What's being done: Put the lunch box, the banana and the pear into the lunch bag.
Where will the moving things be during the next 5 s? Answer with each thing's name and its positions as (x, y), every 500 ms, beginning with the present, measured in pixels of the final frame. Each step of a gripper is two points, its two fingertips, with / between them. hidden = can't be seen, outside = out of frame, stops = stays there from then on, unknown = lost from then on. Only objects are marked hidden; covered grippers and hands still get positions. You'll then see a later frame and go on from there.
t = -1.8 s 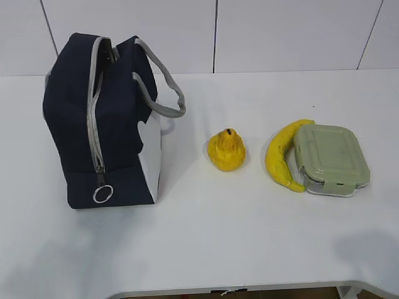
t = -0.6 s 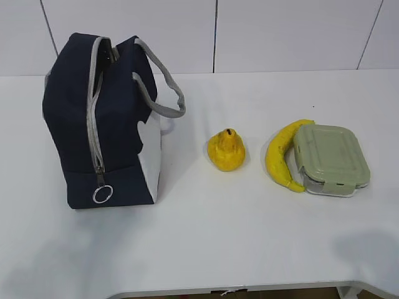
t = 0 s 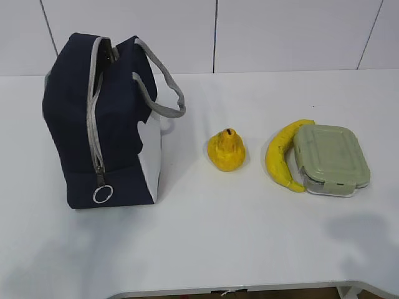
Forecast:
robot's right gripper: outside outside outside (375, 153)/outside (385, 129)/outside (384, 121)/(398, 139) (370, 135)/(381, 152) (364, 134)/(373, 153) (359, 145)/(366, 165) (345, 146)/(353, 165) (344, 148)/(352, 166)

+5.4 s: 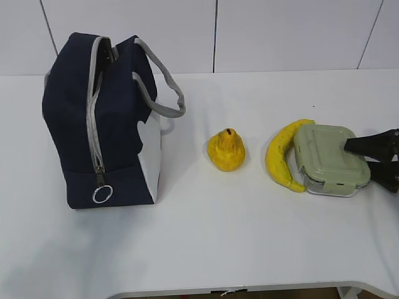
green-lidded lunch box: (332, 160) (329, 160) (325, 159) stops
robot's left gripper: outside outside outside outside outside outside outside outside/(4, 87) (43, 75)/(59, 62) (57, 90)/(75, 80) (68, 82)/(70, 81)
robot's right gripper: (344, 147)/(352, 166) (340, 148)/(348, 166) (338, 151)/(345, 165) stops

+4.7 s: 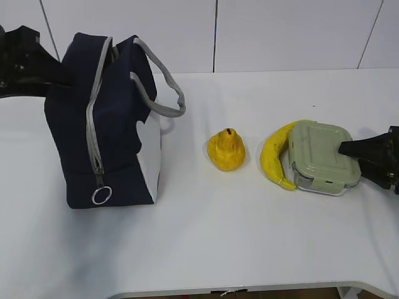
navy lunch bag: (107, 122) (109, 122) (112, 119) (114, 120) (115, 120) (116, 119) (116, 118) (116, 118) (122, 117) (125, 116) (121, 119)
green-lidded lunch box: (324, 158) (326, 157) (333, 145) (347, 112) (324, 83) (265, 31) (206, 28) (147, 32) (140, 64) (138, 100) (130, 130)
robot's left gripper: (61, 88)/(75, 79) (70, 83)/(71, 82) (73, 77)/(74, 76) (76, 79)/(77, 78) (77, 79)/(78, 78) (79, 75)/(80, 74) (79, 74)/(80, 74) (79, 73)/(79, 72) (82, 69)/(83, 68) (97, 71)/(98, 70) (98, 71)/(99, 70)
robot's right gripper: (339, 151)/(344, 164) (342, 149)/(347, 162) (348, 135)/(354, 149) (364, 99)/(369, 116) (342, 70)/(348, 89) (279, 2)/(290, 24) outside/(205, 18) (154, 10)/(172, 29) (145, 61)/(166, 68) (131, 89)/(149, 83) (119, 124)/(133, 112)

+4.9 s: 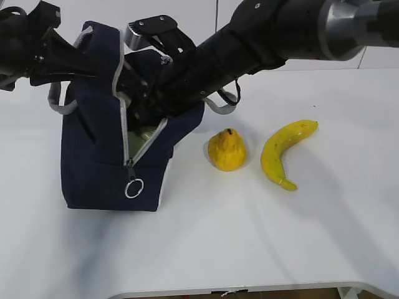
navy lunch bag: (123, 118) (115, 122) (117, 121) (119, 120) (132, 114) (134, 114) (134, 115) stops
green-lidded lunch box: (132, 126) (125, 142) (126, 140) (126, 138) (135, 131) stops
robot's left gripper: (98, 71)/(98, 70) (102, 79)/(102, 78) (104, 82)/(104, 81) (105, 77)/(106, 76) (113, 61)/(114, 60) (114, 62)/(115, 62) (115, 65)/(115, 64) (116, 69)/(117, 68) (116, 70)/(117, 69) (116, 70)/(117, 69) (116, 73)/(116, 73)
robot's right gripper: (121, 124)/(135, 113) (108, 118)/(125, 106) (119, 104)/(134, 88) (158, 84)/(172, 65) (199, 64)/(218, 46) (270, 44)/(303, 37) (269, 65)/(300, 69) (288, 79)/(317, 85) (285, 105)/(311, 111) (276, 124)/(301, 130) (268, 131)/(294, 138)

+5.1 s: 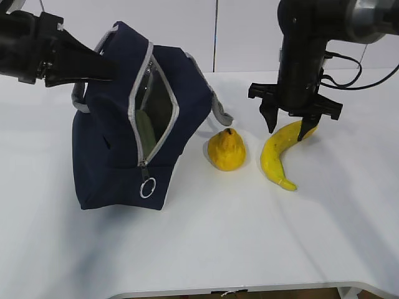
yellow banana: (282, 151) (282, 151) (282, 151) (282, 151) (282, 151) (282, 151) (283, 153) (286, 155) (291, 156) (283, 118) (247, 70)
robot's left gripper: (116, 73)/(116, 73) (116, 73)/(116, 73) (116, 73)/(116, 73) (116, 73)/(116, 73) (116, 73)/(116, 73) (116, 71)/(117, 71) (117, 69)/(117, 69) (117, 69)/(117, 68) (116, 69)/(117, 68) (114, 66)/(115, 65) (112, 63)/(113, 63)
robot's right gripper: (270, 130)/(296, 137) (254, 125)/(280, 133) (261, 127)/(294, 135) (258, 130)/(289, 138) (258, 134)/(289, 142) (260, 137)/(292, 144) (264, 141)/(288, 147) (270, 144)/(286, 148) (273, 146)/(289, 149) (265, 107)/(282, 109) (223, 56)/(238, 60)

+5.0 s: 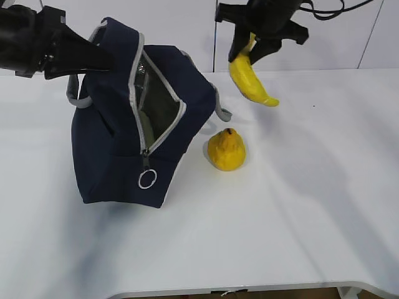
navy lunch bag: (134, 114) (130, 114) (129, 113) (134, 112) (135, 111) (137, 112) (137, 112) (137, 112) (132, 114) (124, 118) (115, 122)
yellow banana: (247, 70) (189, 46) (174, 39) (165, 24) (166, 29) (145, 60) (145, 74) (145, 88) (139, 100) (130, 109) (121, 119)
robot's left gripper: (112, 63)/(113, 63) (112, 63)/(113, 62) (112, 62)/(113, 61) (112, 60)/(113, 59) (113, 59)/(113, 58) (113, 59)/(113, 58) (113, 58)/(114, 57) (113, 59)/(114, 58) (95, 63)/(96, 62) (91, 79)/(91, 78) (89, 86)/(89, 85)
robot's right gripper: (223, 56)/(238, 60) (171, 25)/(186, 36) (155, 12)/(170, 26) outside/(166, 3) outside/(160, 13) (125, 42)/(144, 50) (122, 82)/(138, 88) (109, 78)/(138, 90) (126, 42)/(157, 50) (160, 13)/(191, 13) (202, 72)/(232, 64)

